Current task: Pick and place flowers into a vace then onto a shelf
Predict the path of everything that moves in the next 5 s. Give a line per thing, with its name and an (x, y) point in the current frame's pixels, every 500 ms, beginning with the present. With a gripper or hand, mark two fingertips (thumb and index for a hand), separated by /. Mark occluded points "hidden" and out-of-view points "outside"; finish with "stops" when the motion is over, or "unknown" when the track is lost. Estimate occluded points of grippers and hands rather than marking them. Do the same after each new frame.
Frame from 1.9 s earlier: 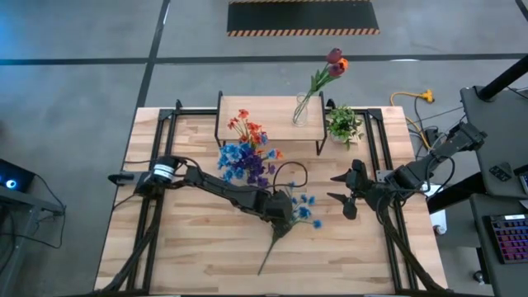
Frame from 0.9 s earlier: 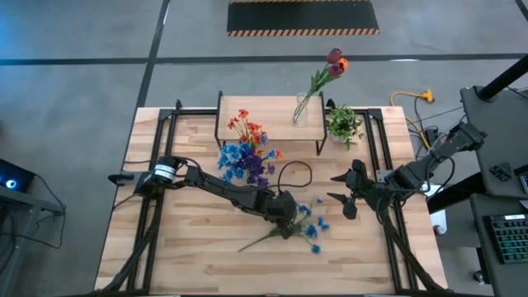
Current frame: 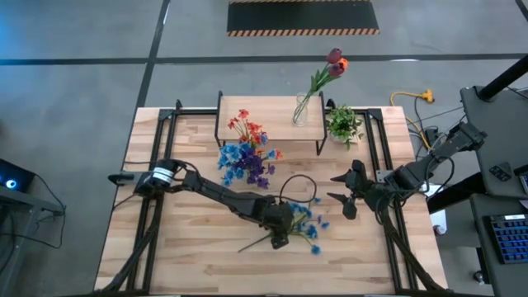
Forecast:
blue artificial flower bunch: (294, 228) (294, 227) (295, 225) (297, 225) (304, 222) (309, 219) (305, 210) (287, 196) (264, 189) (254, 170) (252, 146)
robot's left gripper: (281, 220)/(285, 234) (280, 225)/(283, 240) (279, 224)/(282, 235) (282, 227)/(283, 230) (290, 227)/(290, 227) (295, 224)/(295, 225) (292, 220)/(292, 220) (275, 201)/(275, 201) (257, 198)/(257, 198) (250, 179)/(250, 179) (236, 150)/(238, 152)
robot's right gripper: (328, 193)/(331, 180) (328, 193)/(331, 180) (328, 193)/(331, 180) (328, 193)/(331, 180) (328, 193)/(331, 180) (328, 190)/(331, 177) (335, 181)/(336, 165) (344, 170)/(345, 154) (342, 172)/(344, 156) (341, 174)/(343, 158) (339, 176)/(341, 161)

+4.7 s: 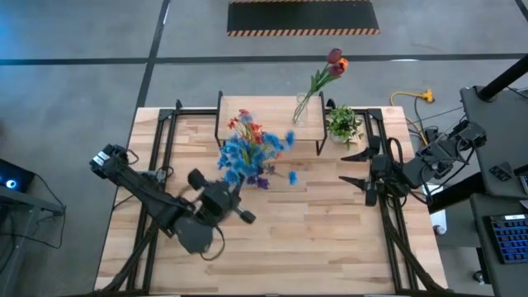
blue artificial flower bunch: (252, 159) (252, 137) (250, 123) (238, 105) (225, 103) (226, 102) (226, 101) (222, 100) (218, 99) (221, 104) (225, 110)
robot's left gripper: (245, 169)/(245, 169) (240, 148)/(242, 150) (233, 129)/(235, 131) (232, 111)/(233, 113) (235, 103)/(235, 105) (237, 107)/(237, 108) (240, 102)/(240, 103) (240, 105)/(240, 105) (230, 111)/(229, 111) (229, 116)/(229, 116) (236, 122)/(236, 123)
robot's right gripper: (340, 176)/(341, 160) (339, 176)/(341, 161) (337, 170)/(341, 155) (331, 167)/(336, 154) (324, 171)/(330, 158) (322, 172)/(329, 159) (322, 170)/(329, 158) stops

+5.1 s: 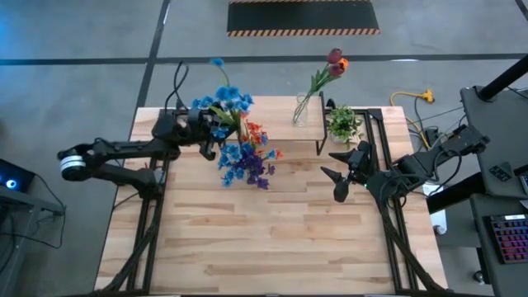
blue artificial flower bunch: (226, 111) (229, 117) (231, 122) (232, 126) (231, 129) (235, 133) (237, 136) (240, 141) (239, 144) stops
robot's left gripper: (238, 124)/(238, 125) (242, 133)/(242, 134) (241, 137)/(241, 138) (246, 141)/(246, 141) (243, 139)/(243, 139) (246, 142)/(246, 142) (247, 142)/(247, 142) (248, 151)/(248, 151) stops

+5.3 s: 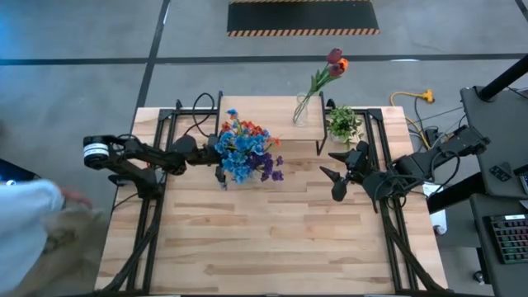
hand on the left: (83, 196)/(92, 206) outside (112, 139)/(109, 150) (85, 115)/(84, 126) (47, 96)/(47, 106) (29, 91)/(29, 100) (33, 87)/(31, 97) (36, 83)/(34, 93) stops
hand on the right: outside outside outside (116, 49)/(122, 53) (105, 49)/(112, 53) (100, 49)/(107, 53) (104, 48)/(111, 53) (109, 47)/(115, 52) (111, 49)/(117, 53) (111, 51)/(118, 56) (108, 55)/(115, 58)
robot's left gripper: (249, 151)/(249, 156) (233, 151)/(233, 156) (225, 153)/(225, 158) (217, 152)/(217, 158) (213, 157)/(213, 162) (211, 169)/(209, 173) (190, 152)/(187, 157) (103, 141)/(101, 151) (150, 138)/(144, 148) (191, 163)/(184, 172) (246, 191)/(239, 201)

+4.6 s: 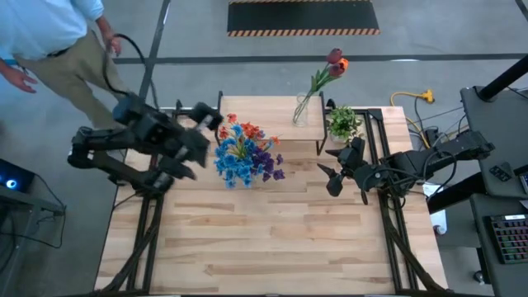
hand on the left: (37, 82)/(35, 92) (35, 83)/(34, 93) (33, 83)/(31, 92) (33, 82)/(32, 92) (35, 76)/(34, 87) (58, 59)/(54, 68) (31, 41)/(31, 49) outside outside outside outside
hand on the right: (110, 52)/(117, 57) (107, 55)/(114, 59) (106, 54)/(112, 59) (104, 54)/(111, 58) (104, 51)/(110, 55) (125, 45)/(130, 50) (108, 53)/(114, 57) (51, 40)/(61, 43) (19, 57)/(27, 61) (1, 89)/(5, 92) outside
robot's left gripper: (204, 167)/(197, 177) (258, 193)/(252, 204) (283, 221)/(278, 232) (301, 239)/(295, 249) (300, 222)/(301, 232) (279, 222)/(283, 230) (247, 218)/(252, 224) (247, 211)/(251, 216) (244, 205)/(249, 209) (239, 197)/(244, 201) (247, 200)/(251, 204)
robot's right gripper: (318, 164)/(325, 152) (318, 164)/(325, 152) (318, 167)/(324, 154) (315, 173)/(320, 160) (315, 179)/(319, 166) (315, 180)/(318, 167) (315, 184)/(318, 170) (315, 186)/(318, 173) stops

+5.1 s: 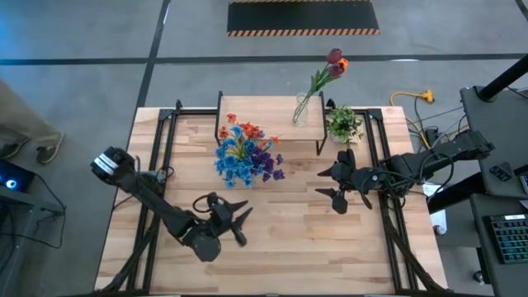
robot's left gripper: (248, 202)/(252, 207) (234, 205)/(237, 209) (221, 192)/(224, 196) (212, 181)/(216, 184) (213, 177)/(217, 180) (222, 182)/(226, 185) (231, 181)/(236, 184) (229, 177)/(238, 183) (233, 176)/(247, 186) (241, 175)/(258, 186) (245, 171)/(263, 180)

